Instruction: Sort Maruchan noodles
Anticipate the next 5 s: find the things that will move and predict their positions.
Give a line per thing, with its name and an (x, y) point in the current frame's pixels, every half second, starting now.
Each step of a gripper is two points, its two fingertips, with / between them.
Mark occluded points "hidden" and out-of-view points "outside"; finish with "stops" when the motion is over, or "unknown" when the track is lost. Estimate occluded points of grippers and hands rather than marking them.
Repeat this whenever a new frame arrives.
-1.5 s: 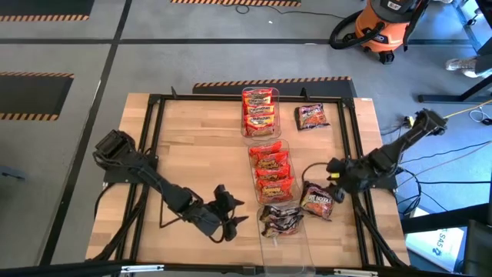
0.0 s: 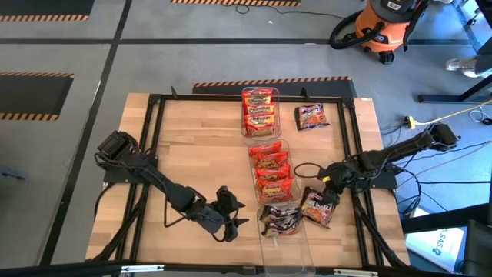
black noodle packet: (317, 207) (317, 211) (316, 216) (316, 220) (319, 222) (320, 227) (296, 238) (279, 245) (280, 247) (282, 252) (285, 257)
robot's left gripper: (246, 207)/(249, 219) (246, 206)/(249, 219) (246, 206)/(249, 219) (246, 206)/(249, 219) (246, 206)/(249, 219) (246, 207)/(249, 220) (242, 218)/(244, 232) (236, 224)/(238, 238) stops
robot's right gripper: (319, 205)/(321, 199) (316, 208)/(317, 201) (316, 214)/(316, 209) (313, 213)/(313, 213) (319, 214)/(319, 214) (323, 222)/(323, 222) (299, 245)/(299, 245) (287, 250)/(287, 250) (275, 264)/(271, 254) (272, 261)/(265, 249) (278, 264)/(272, 256)

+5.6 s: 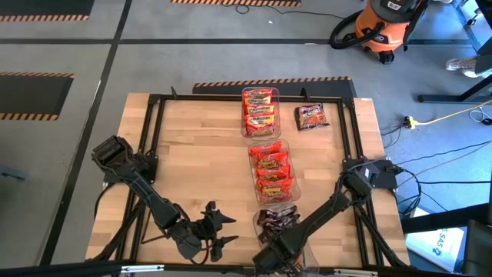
black noodle packet: (289, 257) (286, 249) (284, 254) (284, 249) (287, 235) (287, 233) (287, 231) (288, 231) (289, 233) (292, 239) (296, 249)
robot's right gripper: (278, 260)/(278, 259) (276, 249)/(276, 249) (289, 249)/(289, 249) (287, 261)/(288, 248) (275, 253)/(286, 236) (272, 250)/(284, 235) (274, 246)/(282, 237) (275, 241)/(276, 240) (270, 244)/(270, 244) (280, 244)/(280, 244) (289, 229)/(289, 229)

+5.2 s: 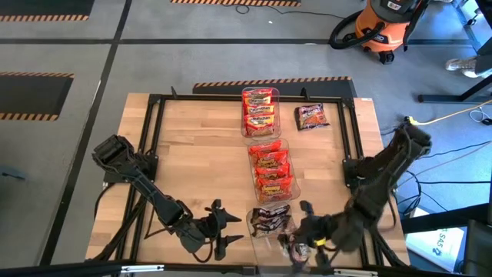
black noodle packet: (298, 252) (288, 235) (275, 192) (281, 162) (281, 156) (274, 158) (269, 166) (265, 177) (262, 191) (260, 208) (261, 207)
robot's left gripper: (242, 221)/(244, 236) (244, 218)/(246, 233) (249, 197)/(254, 211) (257, 173)/(265, 190) (264, 162)/(272, 177) (266, 158)/(275, 174) (268, 155)/(275, 169) (269, 167)/(272, 173) (262, 192)/(263, 199) (259, 209)/(258, 216) (259, 205)/(259, 213)
robot's right gripper: (287, 240)/(287, 240) (294, 257)/(294, 257) (271, 189)/(271, 189) (285, 155)/(285, 155) (286, 149)/(286, 149) (281, 152)/(281, 152) (272, 157)/(272, 157) (270, 165)/(271, 161) (286, 191)/(286, 175) (287, 211)/(283, 195) (266, 211)/(263, 194)

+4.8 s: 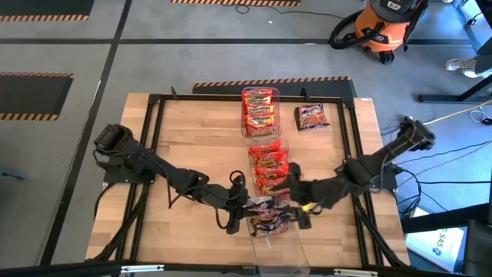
black noodle packet: (261, 207) (261, 206) (261, 206) (261, 206) (262, 206) (260, 209) (263, 219) (268, 232) (273, 244) (275, 243) (275, 239)
robot's left gripper: (260, 206)/(259, 214) (259, 204)/(259, 212) (259, 203)/(259, 210) (260, 203)/(260, 210) (260, 205)/(259, 212) (257, 206)/(256, 217) (250, 216)/(249, 227) (241, 229)/(240, 241) (241, 236)/(242, 246) (241, 235)/(242, 245) (251, 217)/(254, 226)
robot's right gripper: (274, 209)/(272, 192) (257, 212)/(256, 196) (259, 216)/(258, 201) (261, 215)/(259, 200) (259, 214)/(257, 204) (261, 214)/(260, 207) (277, 222)/(276, 216) (290, 259)/(288, 252) (282, 255)/(281, 249) (276, 247)/(275, 242) (275, 242)/(275, 236)

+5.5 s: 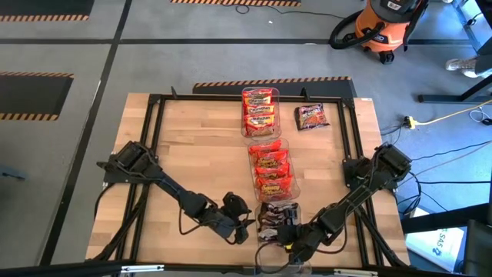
black noodle packet: (311, 117) (311, 117) (311, 117) (311, 117) (311, 117) (311, 117) (311, 117) (318, 124) (322, 150) stops
robot's left gripper: (252, 212)/(256, 220) (252, 214)/(255, 222) (252, 215)/(255, 223) (252, 217)/(255, 225) (249, 219)/(250, 228) (246, 200)/(248, 209) (248, 194)/(250, 203) (249, 191)/(251, 200) (247, 199)/(249, 208) stops
robot's right gripper: (275, 243)/(275, 233) (279, 246)/(278, 232) (279, 239)/(280, 226) (283, 247)/(282, 232) (298, 196)/(301, 182) (313, 132)/(322, 125) (310, 111)/(319, 107) (310, 124)/(318, 120) (315, 151)/(321, 146) (319, 144)/(327, 133) (313, 145)/(319, 135)

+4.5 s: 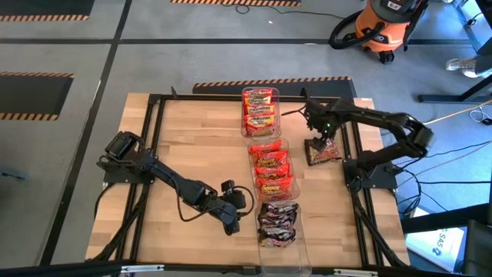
black noodle packet: (322, 150) (323, 152) (325, 157) (327, 159) (329, 162) (317, 172) (312, 178) (306, 179) (300, 178) (294, 178) (295, 183)
robot's left gripper: (246, 203)/(247, 213) (247, 202)/(248, 211) (247, 203)/(247, 212) (247, 201)/(248, 210) (247, 201)/(248, 210) (243, 196)/(245, 205) (256, 191)/(258, 201) (278, 182)/(281, 195) (295, 175)/(301, 187) (295, 167)/(302, 177) (298, 172)/(301, 178)
robot's right gripper: (319, 144)/(327, 133) (313, 145)/(319, 135) (316, 157)/(321, 148) (317, 160)/(320, 155) (321, 158)/(321, 157) (318, 160)/(318, 160) (315, 165)/(315, 165) (306, 171)/(306, 171) (305, 167)/(305, 167) (300, 168)/(300, 168) (293, 169)/(293, 169)

